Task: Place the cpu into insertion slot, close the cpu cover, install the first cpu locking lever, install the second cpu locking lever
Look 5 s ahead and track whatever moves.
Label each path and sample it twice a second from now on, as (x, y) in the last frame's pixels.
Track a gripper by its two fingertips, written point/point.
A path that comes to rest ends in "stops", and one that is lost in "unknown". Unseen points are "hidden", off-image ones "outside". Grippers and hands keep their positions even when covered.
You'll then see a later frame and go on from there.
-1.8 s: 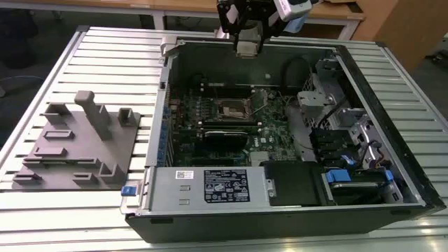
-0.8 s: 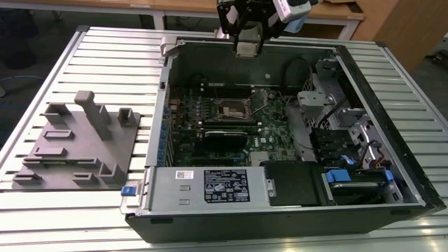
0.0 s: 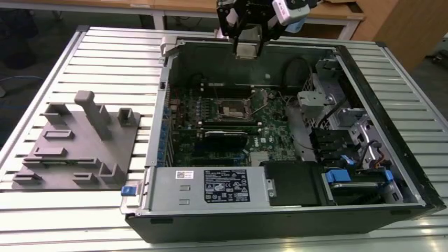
silver cpu chip: (246, 51) (246, 52) (246, 53) (246, 55) (245, 55) (245, 56) (245, 58) (244, 59) (244, 61) stops
gripper: (255, 59)/(236, 58) (255, 59)/(236, 58) (255, 61)/(235, 59) (255, 62)/(235, 60) (254, 62)/(235, 61) (254, 64)/(235, 62) (254, 65)/(235, 63) (254, 65)/(235, 64) (253, 67)/(234, 66) (253, 69)/(234, 68) (253, 71)/(234, 70)

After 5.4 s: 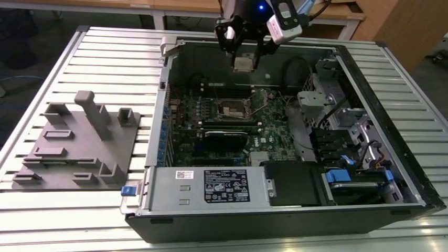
silver cpu chip: (244, 64) (243, 65) (243, 66) (242, 67) (242, 68) (241, 68) (241, 69) (241, 69) (241, 69) (240, 71) (240, 74)
gripper: (252, 71)/(234, 70) (252, 72)/(233, 71) (251, 73)/(233, 72) (251, 73)/(233, 72) (251, 74)/(232, 73) (251, 74)/(232, 74) (250, 75)/(231, 74) (250, 75)/(231, 74) (250, 75)/(231, 74) (249, 77)/(231, 76) (248, 80)/(230, 79)

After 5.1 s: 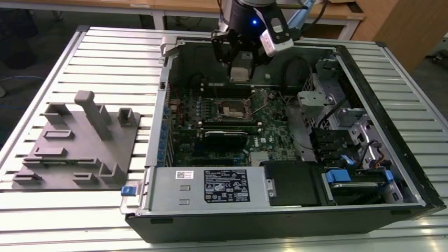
silver cpu chip: (239, 74) (239, 77) (239, 79) (238, 80) stops

